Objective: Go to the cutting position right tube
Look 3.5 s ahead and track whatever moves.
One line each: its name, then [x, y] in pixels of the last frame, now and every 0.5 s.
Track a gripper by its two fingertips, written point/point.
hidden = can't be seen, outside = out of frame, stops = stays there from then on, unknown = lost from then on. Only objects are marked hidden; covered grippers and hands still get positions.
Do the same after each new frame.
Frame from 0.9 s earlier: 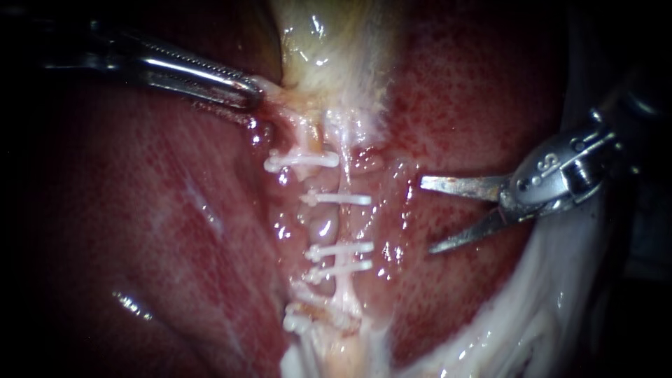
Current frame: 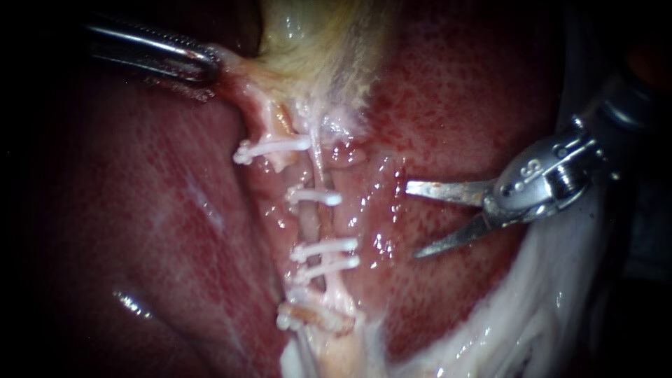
thin pink tube with white clips: [326, 218] [326, 218] [326, 218] [322, 218] [319, 218] [315, 219] [308, 220] [304, 222]
right gripper: [406, 188]/[414, 256] [374, 194]/[369, 252] [341, 201]/[323, 248] [313, 206]/[306, 254] [284, 211]/[289, 260] [260, 215]/[271, 263] [249, 218]/[260, 267] [243, 219]/[253, 270]

